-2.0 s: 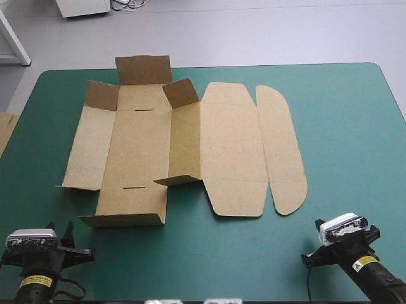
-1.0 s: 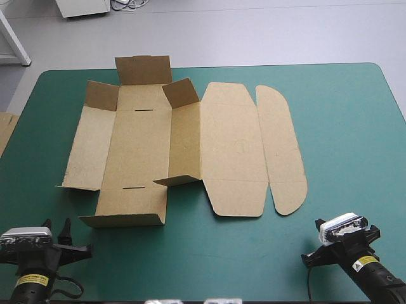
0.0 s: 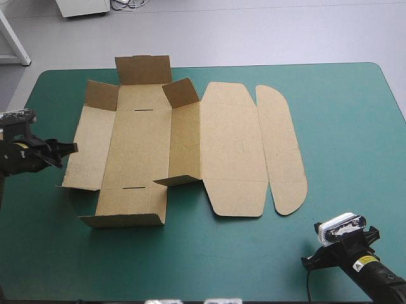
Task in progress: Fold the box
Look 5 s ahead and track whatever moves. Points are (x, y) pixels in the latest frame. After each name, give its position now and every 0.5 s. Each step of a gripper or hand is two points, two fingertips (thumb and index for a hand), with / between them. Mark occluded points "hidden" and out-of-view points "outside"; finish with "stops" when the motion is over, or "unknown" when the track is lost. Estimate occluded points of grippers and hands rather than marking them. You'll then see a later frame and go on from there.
brown cardboard box: (184, 142) (184, 142) (184, 142) (186, 142) (197, 153) (217, 172) (224, 191) (227, 199) (230, 204) (241, 211) (242, 211)
left gripper: (55, 149)/(61, 155) (54, 142)/(56, 146) (73, 149)/(73, 153) (96, 156)/(95, 160) (108, 155)/(107, 160) (133, 136)/(131, 140) (162, 124)/(160, 124) (187, 122)/(187, 117) (197, 129)/(197, 125) (207, 144)/(206, 140) (206, 146)/(205, 141)
right gripper: (317, 224)/(332, 224) (317, 223)/(332, 223) (317, 222)/(332, 222) (317, 222)/(332, 222) (317, 222)/(332, 222) (321, 215)/(337, 215) (342, 201)/(358, 202) (370, 191)/(386, 192) (382, 192)/(397, 193) (387, 185)/(401, 184) (371, 132)/(381, 132)

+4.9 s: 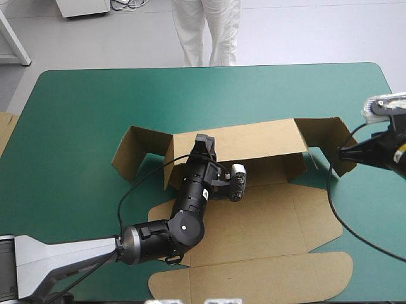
right gripper: (373, 136)/(383, 136) (356, 106)/(362, 106) (342, 100)/(344, 103) (326, 104)/(327, 107) (320, 119)/(320, 123) (317, 137)/(317, 141) (314, 153)/(314, 158) (302, 164)/(303, 168) (289, 165)/(292, 169) (287, 160)/(290, 165) (275, 157)/(278, 163)

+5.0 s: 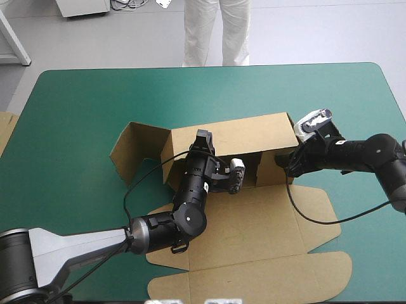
brown cardboard box: (235, 208) (233, 209) (234, 210) (235, 210) (236, 209) (237, 208) (237, 208) (238, 208) (241, 206) (241, 204) (242, 201)
white smartphone: (164, 1) (192, 3) (208, 19) (206, 24) (206, 9) (211, 9) (213, 11) stops
left gripper: (205, 140)/(204, 136) (204, 140)/(204, 136) (204, 140)/(204, 136) (211, 152)/(211, 137) (205, 163)/(205, 144) (151, 143)/(158, 134) (83, 125)/(95, 124) (80, 139)/(90, 137) stops
right gripper: (275, 157)/(277, 163) (276, 156)/(285, 156) (279, 156)/(287, 155) (279, 156)/(287, 155) (279, 155)/(286, 154) (278, 155)/(286, 154) (279, 155)/(287, 154) (282, 153)/(290, 152) (291, 143)/(299, 143) (289, 133)/(297, 132) (284, 137)/(296, 137)
hand on the left: outside outside (210, 17)/(200, 22) (206, 19)/(197, 24) (206, 5)/(198, 7) (211, 6)/(203, 7) (214, 7)/(205, 9) stops
hand on the right: outside outside outside (294, 3)/(294, 8) (309, 5)/(310, 9) (315, 8)/(316, 12) (319, 11)/(319, 16) (317, 13)/(318, 18) stops

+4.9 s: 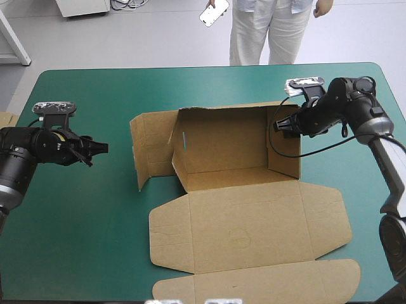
brown cardboard box: (242, 201) (242, 201) (242, 201) (238, 199) (234, 192) (232, 197) (236, 206) (237, 207) (238, 202) (239, 196) (239, 187)
left gripper: (82, 139)/(92, 138) (82, 139)/(92, 138) (82, 139)/(92, 138) (82, 140)/(92, 139) (82, 139)/(92, 138) (82, 141)/(92, 140) (85, 142)/(95, 141) (86, 143)/(95, 141) (88, 140)/(97, 139) (90, 137)/(99, 136) (93, 136)/(101, 135)
right gripper: (284, 134)/(296, 133) (284, 149)/(296, 147) (284, 164)/(296, 162) (281, 159)/(290, 157) (285, 142)/(293, 140) (286, 153)/(293, 152) (285, 156)/(300, 151) (281, 148)/(295, 145) (281, 142)/(293, 139) (283, 135)/(293, 133) (285, 127)/(293, 126)

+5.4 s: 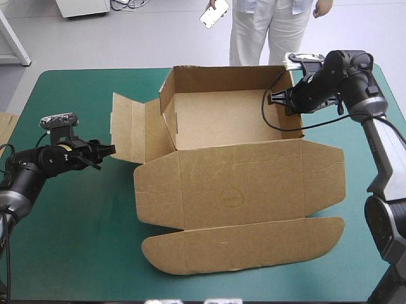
brown cardboard box: (233, 168) (242, 154) (244, 150) (243, 153) (241, 163) (240, 169) (245, 170) (250, 171) (250, 171) (247, 173) (244, 174)
left gripper: (92, 144)/(100, 142) (98, 139)/(105, 137) (106, 132)/(109, 134) (118, 127)/(118, 131) (131, 127)/(132, 131) (139, 125)/(140, 129) (146, 118)/(147, 122) (153, 111)/(154, 115) (156, 104)/(157, 109) (161, 101)/(162, 106) (166, 102)/(167, 108)
right gripper: (287, 113)/(295, 112) (303, 103)/(311, 102) (309, 98)/(316, 97) (309, 99)/(317, 99) (304, 108)/(312, 107) (301, 112)/(309, 111) (303, 112)/(311, 111) (305, 113)/(313, 111) (304, 113)/(312, 112) (300, 116)/(308, 114) (296, 117)/(304, 116)

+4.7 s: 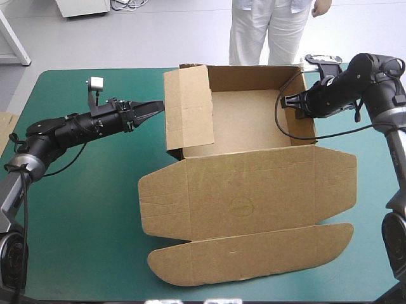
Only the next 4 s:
brown cardboard box: (246, 174) (243, 175) (242, 182) (240, 187) (219, 194) (204, 205) (201, 209) stops
left gripper: (165, 102)/(166, 107) (168, 102)/(169, 108) (183, 109)/(183, 116) (183, 120)/(174, 127) (167, 131)/(158, 134) (158, 141)/(150, 144) (156, 144)/(148, 147) (156, 135)/(142, 136) (155, 129)/(138, 129)
right gripper: (298, 117)/(305, 116) (295, 118)/(302, 116) (291, 121)/(299, 120) (287, 126)/(294, 125) (268, 133)/(275, 132) (253, 144)/(260, 143) (249, 148)/(257, 147) (244, 131)/(259, 129) (240, 119)/(261, 117)

